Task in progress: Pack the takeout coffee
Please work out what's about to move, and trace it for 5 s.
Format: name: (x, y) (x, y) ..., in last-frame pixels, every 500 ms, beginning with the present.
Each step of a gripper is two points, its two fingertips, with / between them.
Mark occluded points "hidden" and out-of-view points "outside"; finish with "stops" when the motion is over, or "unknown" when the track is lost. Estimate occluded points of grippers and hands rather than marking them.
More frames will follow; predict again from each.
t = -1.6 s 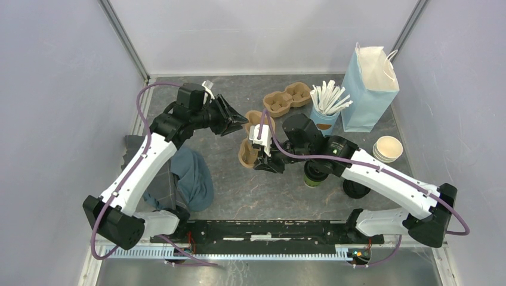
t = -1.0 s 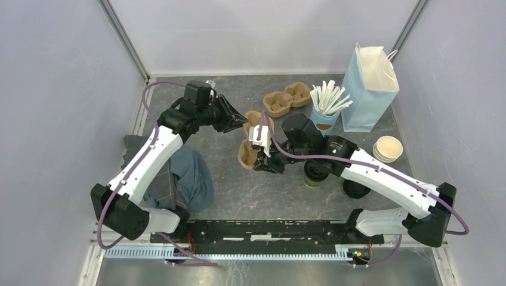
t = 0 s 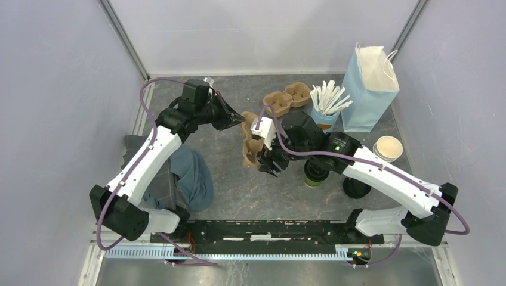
brown cardboard cup carrier: (253, 140) (243, 142) (232, 145) (223, 150) (223, 150) (224, 148) (223, 148) (217, 147) (211, 146) (197, 152) (182, 158)
light blue paper bag: (369, 89) (369, 89) (369, 89) (369, 89) (369, 89) (369, 89) (369, 87) (350, 71) (331, 55) (276, 83) (218, 114)
robot's left gripper: (244, 119)/(244, 119) (237, 124)/(237, 124) (226, 121)/(226, 121) (224, 126)/(224, 126) (226, 127)/(226, 127) (228, 123)/(228, 123) (227, 124)/(227, 124) (223, 123)/(223, 123) (211, 121)/(211, 121) (188, 125)/(188, 125) (167, 131)/(167, 131)
robot's right gripper: (259, 168)/(264, 152) (282, 158)/(298, 139) (319, 95)/(347, 89) (387, 71)/(413, 76) (378, 72)/(401, 72) (387, 75)/(403, 74) (402, 62)/(402, 62) (409, 19)/(409, 19) outside (270, 46)/(270, 46) (218, 75)/(218, 75)

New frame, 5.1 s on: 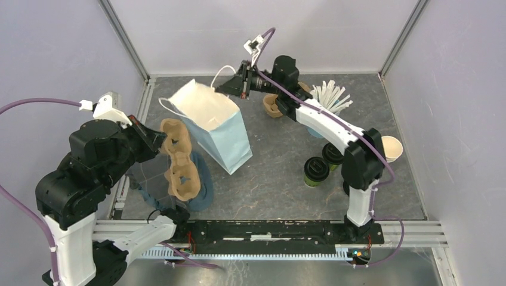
brown cardboard cup carrier: (180, 160) (179, 150) (200, 132) (227, 141) (244, 160) (244, 164) (246, 162) (259, 145) (274, 125) (301, 90) (285, 88)
light blue paper bag: (212, 126) (239, 124) (247, 119) stops
robot's left gripper: (166, 132)/(166, 132) (165, 123)/(165, 123) (188, 104)/(188, 104) (225, 112)/(225, 112) (248, 130)/(248, 130) (250, 135)/(250, 135) (250, 135)/(250, 135) (240, 126)/(252, 126) (199, 96)/(221, 87) (208, 98)/(216, 96) (216, 104)/(216, 104)
robot's right gripper: (216, 89)/(216, 89) (239, 93)/(239, 93) (245, 86)/(250, 85) (280, 79)/(292, 72) (268, 127)/(268, 121) (270, 133)/(269, 130) (267, 136)/(267, 135) (273, 128)/(273, 128) (305, 112)/(305, 112) (331, 84)/(331, 84) (313, 80)/(313, 80)

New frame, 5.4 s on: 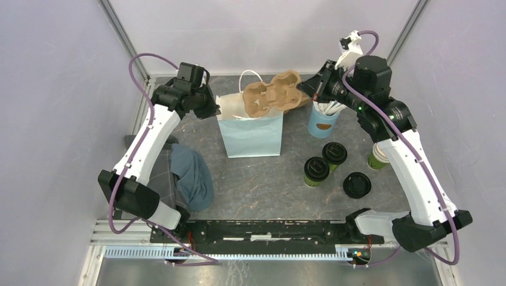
brown cardboard cup carrier: (274, 94) (264, 105) (254, 112) (249, 117) (248, 119) (247, 121) hidden hidden hidden hidden hidden
robot's left gripper: (220, 112)/(220, 112) (221, 117)/(222, 117) (222, 119)/(224, 118) (221, 121)/(227, 118) (222, 121)/(228, 118) (222, 123)/(226, 121) (219, 123)/(224, 121) (217, 125)/(225, 122) (211, 124)/(224, 119) stops
robot's right gripper: (299, 85)/(299, 85) (284, 94)/(284, 94) (273, 100)/(273, 100) (266, 104)/(266, 104) (264, 109)/(264, 109) (259, 115)/(259, 115) (257, 107)/(272, 107) (276, 102)/(299, 97) (307, 146)/(331, 136) (308, 176)/(329, 166) (307, 170)/(328, 162)

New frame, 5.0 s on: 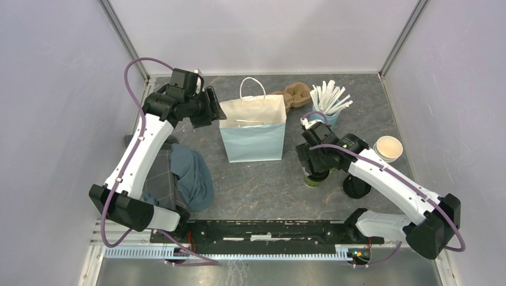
brown cardboard cup carrier: hidden hidden hidden hidden hidden hidden (248, 129) (250, 132) (251, 137) (252, 142) (256, 142)
light blue paper bag: (253, 129) (253, 129) (253, 129) (253, 129) (253, 129) (250, 128) (245, 124) (247, 135) (247, 139) (247, 143) (250, 143)
green coffee cup with black lid: (315, 171) (315, 171) (314, 171) (309, 156) (301, 109) (274, 100) (259, 113) hidden (259, 149) (256, 148) hidden
robot's left gripper: (212, 123)/(225, 117) (212, 123)/(226, 118) (213, 123)/(226, 118) (211, 121)/(224, 117) (214, 118)/(223, 115) (219, 110)/(219, 110) (216, 106)/(216, 106) (218, 121)/(218, 121) (215, 128)/(215, 128) (216, 139)/(216, 139) (219, 146)/(219, 146)
robot's right gripper: (307, 170)/(328, 163) (308, 172)/(327, 165) (309, 171)/(326, 165) (308, 163)/(324, 156) (313, 112)/(332, 100) (278, 107)/(291, 90) (262, 123)/(274, 104) (253, 157)/(260, 137) (259, 163)/(262, 145) (255, 162)/(257, 145) (249, 153)/(251, 135)

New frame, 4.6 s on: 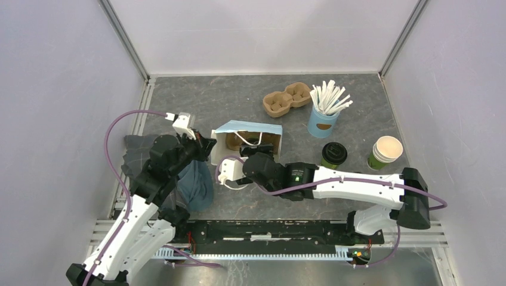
brown cardboard cup carrier: (252, 142) (256, 141) (255, 140) (253, 140) (252, 139) (250, 138) (248, 137) (247, 136) (246, 134) stops
light blue paper bag: (247, 144) (251, 143) (250, 142) (249, 142) (247, 142) (246, 140) (246, 139) (245, 137) (244, 135) stops
robot's right gripper: (254, 161)/(256, 143) (250, 152)/(252, 134) (251, 154)/(251, 136) (250, 152)/(250, 135) (249, 148)/(251, 131) (255, 140)/(256, 123) (252, 143)/(254, 126) (246, 142)/(247, 125) (251, 137)/(252, 120) (255, 133)/(256, 117) (251, 131)/(253, 116)

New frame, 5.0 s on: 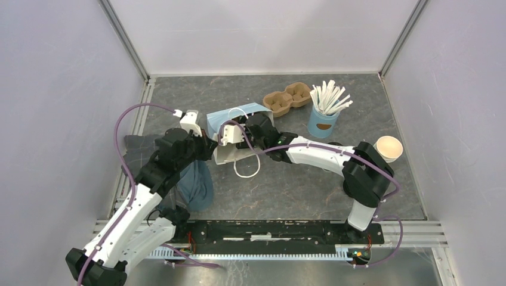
brown cardboard cup carrier: (244, 133) (245, 135) (249, 142) (249, 146) (247, 147) (246, 144) (246, 143) (246, 143) (246, 143) stops
light blue paper bag: (241, 133) (242, 133) (249, 137) (251, 137) (248, 136) (246, 133) (245, 134) (246, 133) (246, 133) stops
robot's left gripper: (217, 143)/(217, 143) (218, 139)/(218, 139) (227, 140)/(227, 140) (233, 148)/(233, 148) (217, 142)/(217, 142) (214, 137)/(214, 137) (215, 135)/(215, 135) (216, 135)/(216, 135) (216, 135)/(216, 135) (222, 138)/(222, 138) (223, 138)/(223, 138)
robot's right gripper: (251, 132)/(253, 116) (251, 134)/(253, 118) (257, 143)/(259, 127) (264, 152)/(267, 135) (254, 147)/(258, 131) (251, 143)/(256, 128) (251, 145)/(259, 125) (246, 139)/(258, 119) (247, 136)/(261, 116) (243, 134)/(257, 117) (245, 137)/(262, 121)

